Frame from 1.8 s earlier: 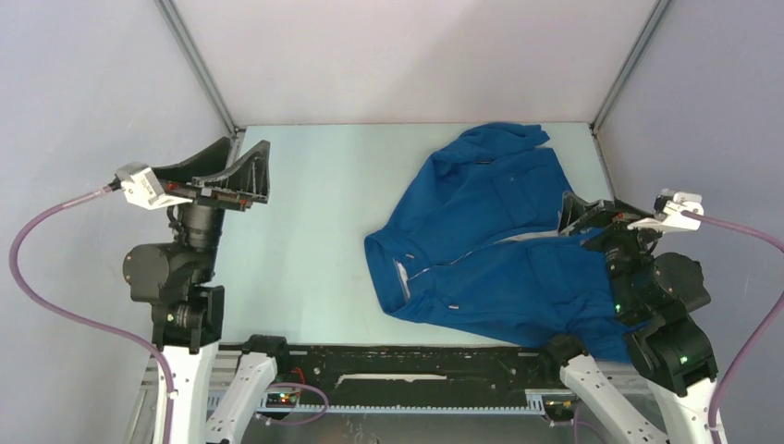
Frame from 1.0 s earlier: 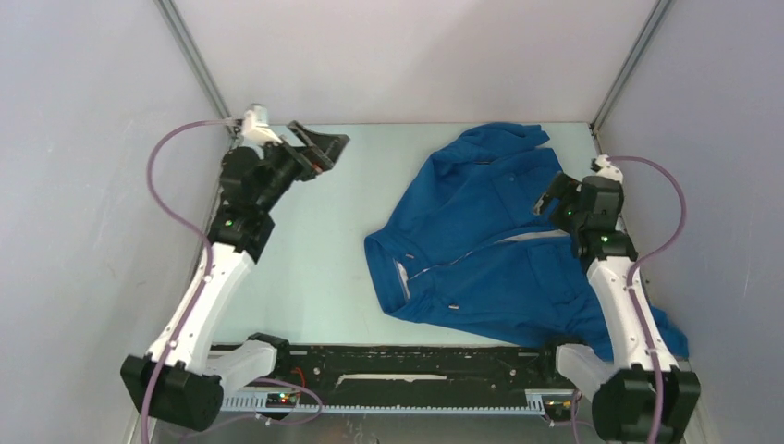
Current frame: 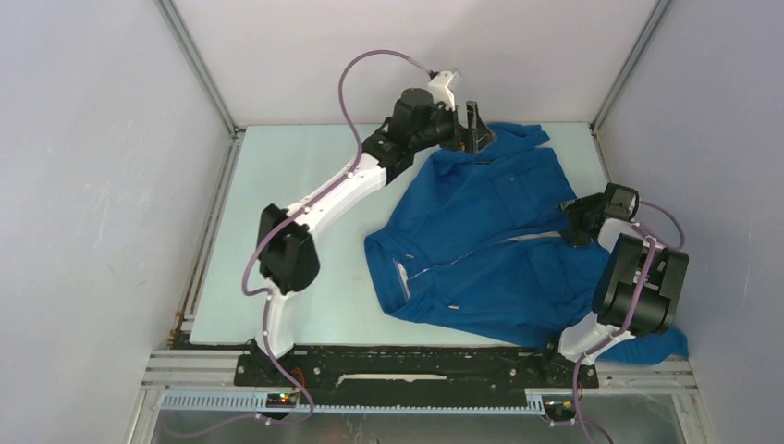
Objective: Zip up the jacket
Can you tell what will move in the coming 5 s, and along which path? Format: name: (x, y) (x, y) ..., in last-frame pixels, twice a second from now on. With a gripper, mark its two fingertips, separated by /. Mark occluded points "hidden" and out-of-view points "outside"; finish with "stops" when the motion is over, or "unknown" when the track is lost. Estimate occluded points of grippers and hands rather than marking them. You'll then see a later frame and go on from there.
robot's left gripper: (467, 131)/(493, 137) (484, 139)/(509, 148) (482, 162)/(506, 173) (491, 174)/(511, 176) (499, 179)/(514, 172) (494, 210)/(516, 208) (501, 211)/(523, 215) (508, 206)/(525, 210) (513, 197)/(513, 197) stops
robot's right gripper: (557, 209)/(561, 231) (566, 215)/(571, 238) (545, 200)/(548, 206) (515, 188)/(527, 199) (518, 182)/(530, 197) (519, 188)/(522, 196) (521, 195)/(524, 203) (515, 194)/(520, 202) (523, 191)/(530, 205) (543, 206)/(555, 221) (542, 202)/(550, 218)

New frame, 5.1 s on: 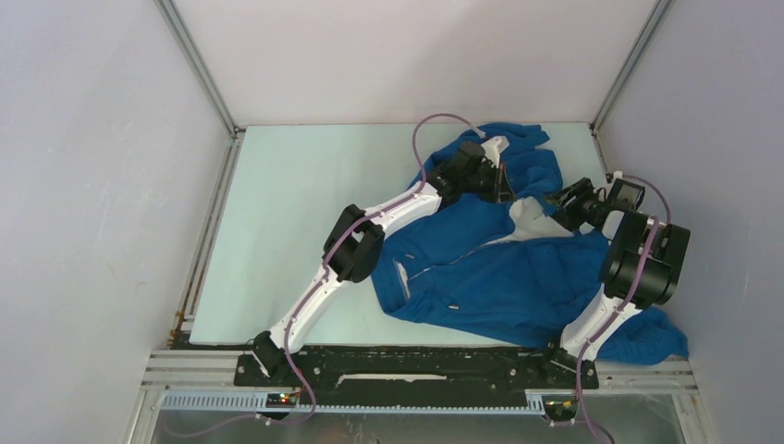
robot's left gripper: (515, 199)/(515, 199) (508, 202)/(508, 202) (503, 212)/(506, 213) (494, 177)/(513, 184) (509, 161)/(526, 171) (510, 176)/(520, 182) (514, 177)/(518, 179) (524, 168)/(524, 168) (522, 175)/(522, 175) stops
robot's right gripper: (543, 198)/(549, 212) (548, 192)/(548, 192) (533, 177)/(533, 177) (523, 176)/(523, 176) (520, 175)/(520, 175) (519, 174)/(519, 174) (517, 174)/(517, 174) (521, 180)/(525, 187) (535, 171)/(539, 178) (531, 166)/(537, 169) (532, 166)/(532, 166)

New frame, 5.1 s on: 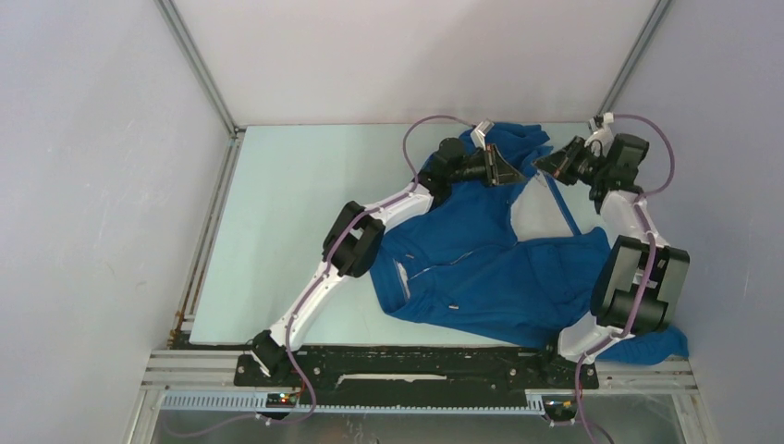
robot's left gripper: (524, 178)/(524, 178) (507, 188)/(519, 191) (520, 181)/(531, 198) (540, 202)/(550, 226) (545, 195)/(553, 212) (536, 195)/(542, 208) (535, 199)/(538, 207) (523, 196)/(529, 206) (514, 167)/(516, 175) (520, 174)/(523, 185) (525, 183)/(526, 192)
robot's right gripper: (534, 162)/(534, 162) (550, 185)/(550, 185) (578, 194)/(578, 194) (568, 199)/(568, 199) (552, 199)/(552, 199) (546, 196)/(546, 196) (537, 192)/(537, 192) (541, 193)/(541, 193) (526, 187)/(526, 187) (523, 182)/(523, 182) (523, 181)/(523, 181)

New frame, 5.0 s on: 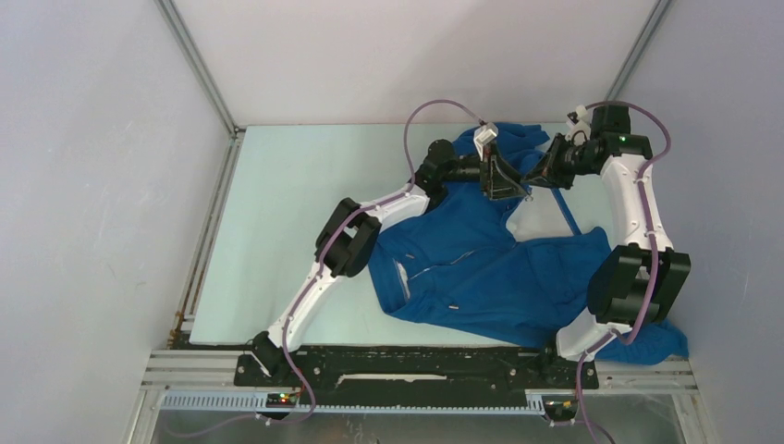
robot's right gripper: (523, 181)/(523, 181) (522, 178)/(524, 179) (537, 179)/(550, 189) (589, 203)/(609, 232) (588, 219)/(611, 241) (589, 227)/(598, 234) (564, 204)/(565, 204) (578, 226)/(578, 226) (522, 212)/(522, 212) (511, 224)/(511, 224) (512, 233)/(519, 237)

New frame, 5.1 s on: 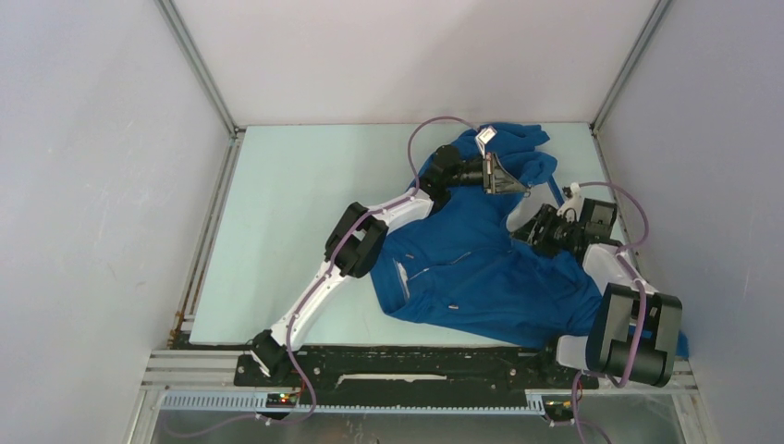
robot's right gripper: (512, 235)/(522, 241) (519, 237)/(521, 238) (507, 228)/(515, 233) (517, 221)/(544, 235) (553, 212)/(576, 230) (557, 212)/(571, 226) (552, 213)/(562, 222) (551, 214)/(552, 214) (548, 199)/(548, 199) (536, 196)/(536, 196) (530, 204)/(530, 204)

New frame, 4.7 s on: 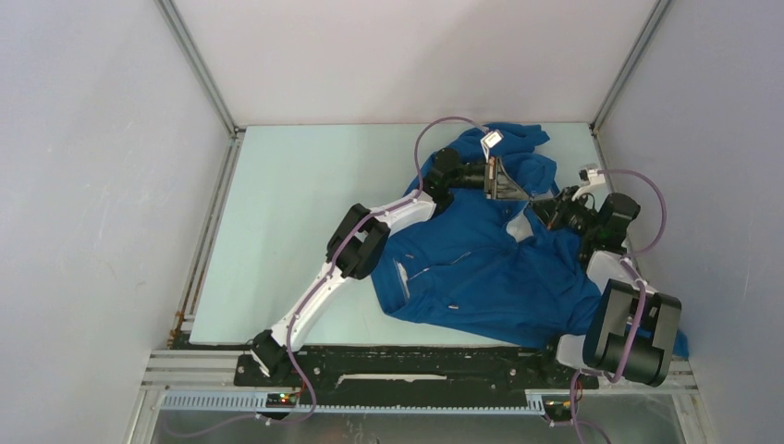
robot's left gripper: (529, 198)/(529, 198) (529, 198)/(529, 198) (529, 198)/(529, 198) (529, 195)/(529, 195) (528, 197)/(528, 197) (527, 201)/(527, 201) (526, 202)/(526, 202) (521, 206)/(521, 206) (514, 205)/(514, 205) stops
robot's right gripper: (530, 202)/(530, 202) (528, 205)/(528, 205) (521, 209)/(521, 209) (556, 210)/(556, 210) (535, 202)/(535, 202) (543, 199)/(543, 199) (531, 200)/(531, 200) (523, 206)/(523, 206) stops

